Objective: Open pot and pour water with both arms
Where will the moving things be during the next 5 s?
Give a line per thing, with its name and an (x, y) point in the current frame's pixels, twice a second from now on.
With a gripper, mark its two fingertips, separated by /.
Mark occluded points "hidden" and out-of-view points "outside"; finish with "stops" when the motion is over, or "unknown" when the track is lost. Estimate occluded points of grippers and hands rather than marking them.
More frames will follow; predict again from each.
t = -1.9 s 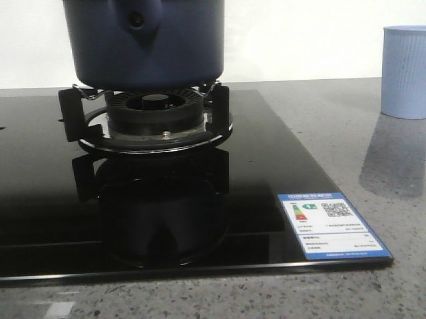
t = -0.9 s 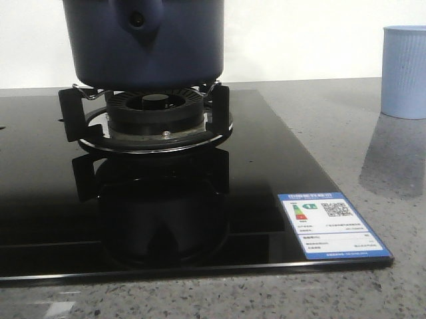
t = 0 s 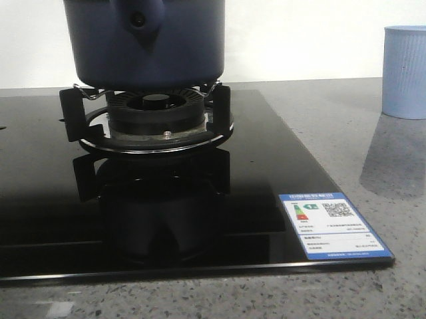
light blue ribbed cup: (407, 72) (407, 72) (407, 72) (407, 57) (406, 37) hidden hidden hidden hidden hidden hidden
right gripper: outside outside (393, 79)/(419, 70) (384, 63)/(411, 56) (372, 44)/(400, 38) outside outside outside outside outside outside

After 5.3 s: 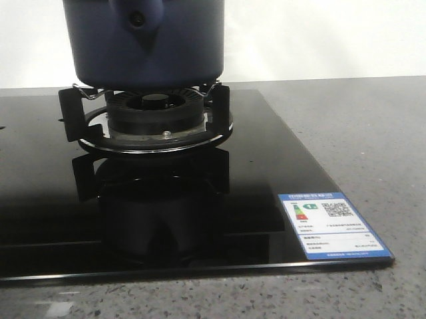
light blue ribbed cup: hidden hidden hidden (425, 20) (418, 49) (414, 68) (413, 72) (411, 75) stops
right gripper: outside outside outside (407, 13)/(425, 11) (389, 53)/(413, 49) (379, 77)/(404, 70) (377, 78)/(404, 72) (387, 70)/(410, 65) (416, 53)/(425, 52) outside outside

